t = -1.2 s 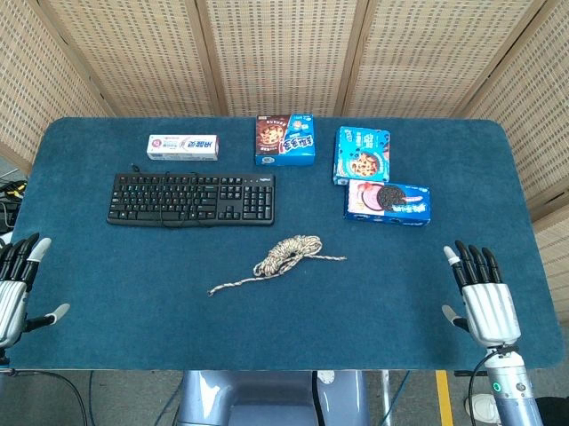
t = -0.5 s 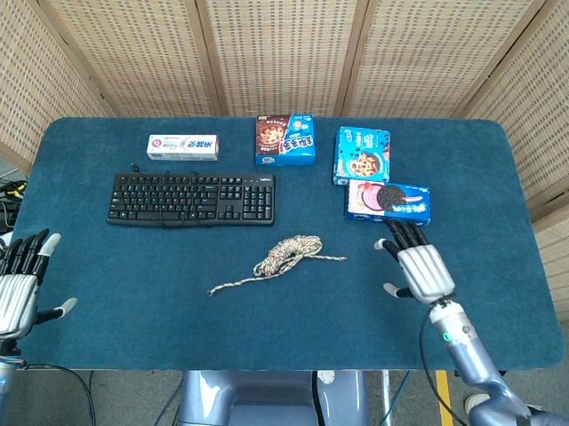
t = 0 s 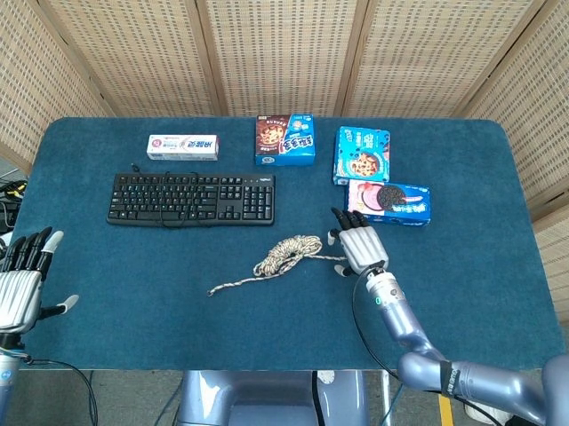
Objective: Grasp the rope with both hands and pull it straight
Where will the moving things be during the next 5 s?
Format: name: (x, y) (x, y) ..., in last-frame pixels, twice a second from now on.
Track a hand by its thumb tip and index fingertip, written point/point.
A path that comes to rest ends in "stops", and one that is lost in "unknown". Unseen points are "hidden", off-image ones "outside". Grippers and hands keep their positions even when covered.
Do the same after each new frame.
left hand: (77, 297)/(61, 233) (80, 296)/(66, 233) (81, 296)/(68, 233) (83, 297)/(70, 233) (84, 299)/(72, 234) (88, 300)/(78, 235) (113, 300)/(111, 248) (162, 296)/(167, 266) (199, 291)/(205, 272) (217, 297)/(224, 279) (221, 294)/(227, 279)
right hand: (336, 266)/(330, 243) (331, 263)/(328, 247) (333, 263)/(331, 252) (336, 262)/(335, 255) (336, 261)/(335, 256) (335, 260)/(334, 256) (334, 260)/(333, 256) (333, 262)/(331, 258) stops

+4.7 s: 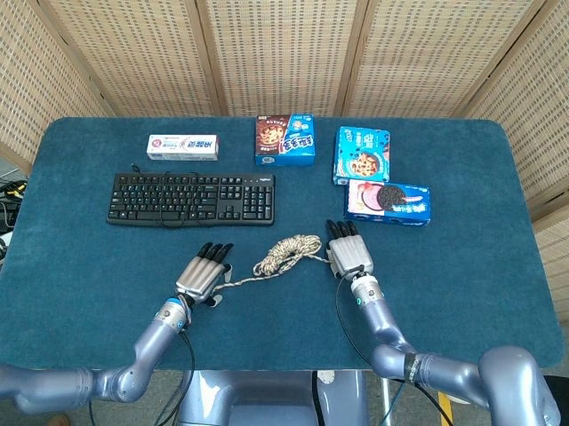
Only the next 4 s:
coiled beige rope: (284, 256) (284, 256) (284, 256) (284, 256) (284, 256) (284, 256) (280, 254) (273, 247) (269, 250)
blue and pink Oreo box: (388, 202) (388, 202) (388, 202) (388, 202) (388, 202) (388, 202) (390, 202) (400, 200) (400, 200)
left hand: (220, 297)/(228, 280) (221, 291)/(227, 279) (221, 290)/(225, 281) (221, 288)/(224, 281) (221, 287)/(223, 282) (217, 283)/(218, 279) (192, 268)/(193, 263) (140, 250)/(141, 245) (123, 249)/(124, 244)
right hand: (332, 264)/(330, 259) (332, 264)/(330, 259) (332, 264)/(331, 259) (333, 264)/(332, 259) (333, 263)/(333, 258) (333, 263)/(333, 258) (342, 260)/(341, 255) (371, 253)/(371, 249) (392, 256)/(391, 252)

